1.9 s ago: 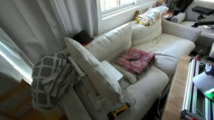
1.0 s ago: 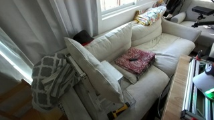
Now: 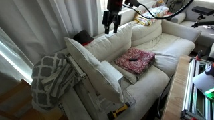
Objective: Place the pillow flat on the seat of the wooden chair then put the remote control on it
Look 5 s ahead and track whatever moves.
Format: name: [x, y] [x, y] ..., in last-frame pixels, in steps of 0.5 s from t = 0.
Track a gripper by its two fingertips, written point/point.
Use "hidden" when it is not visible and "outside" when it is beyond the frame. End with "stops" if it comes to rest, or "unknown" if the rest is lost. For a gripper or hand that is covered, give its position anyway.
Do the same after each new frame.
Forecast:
beige pillow: [95, 71] [95, 71] [95, 71] [95, 71] [95, 71] [99, 70] [105, 69] [112, 71] [109, 78] [109, 79] [111, 79]
gripper: [116, 33]/[108, 34] [110, 35]/[102, 36] [103, 39]/[94, 41] [93, 48]/[83, 53] [89, 53]/[80, 57] [91, 53]/[89, 54] [101, 51]/[100, 52] [110, 53]/[109, 54] [113, 60]/[112, 61] [114, 60]/[111, 62] [119, 53]/[111, 58]

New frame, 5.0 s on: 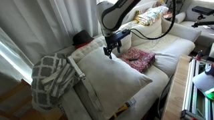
gripper: [119, 53]/[111, 58] [121, 42]/[113, 47] [122, 43]/[113, 49] [126, 41]/[117, 46] [135, 41]/[126, 43] [140, 46]/[131, 46] [139, 46]/[130, 46] [138, 51]/[130, 49] [137, 55]/[130, 52] [137, 58]/[131, 55] [135, 59]/[130, 56]

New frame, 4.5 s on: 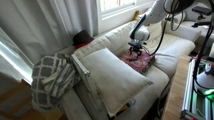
black remote control: [133, 60] [133, 60] [133, 59] [132, 59] [131, 57] [130, 54] [129, 53] [127, 50] [121, 47] [114, 50] [110, 57]
gripper: [137, 58]/[131, 55] [135, 59]/[130, 56] [134, 61]/[130, 57] [132, 60]/[130, 58] [132, 58]/[130, 57] [131, 54]/[128, 53] [131, 55]/[128, 54] [131, 53]/[127, 53] [124, 48]/[120, 48] [116, 50]/[111, 51] [111, 58]/[107, 60]

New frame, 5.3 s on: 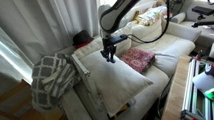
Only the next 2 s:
black remote control: [111, 60] [109, 59] [107, 62] stops
gripper: [112, 59]/[108, 61] [110, 58]/[106, 60] [111, 57]/[104, 60] [113, 47]/[103, 49] [112, 20]/[102, 19]

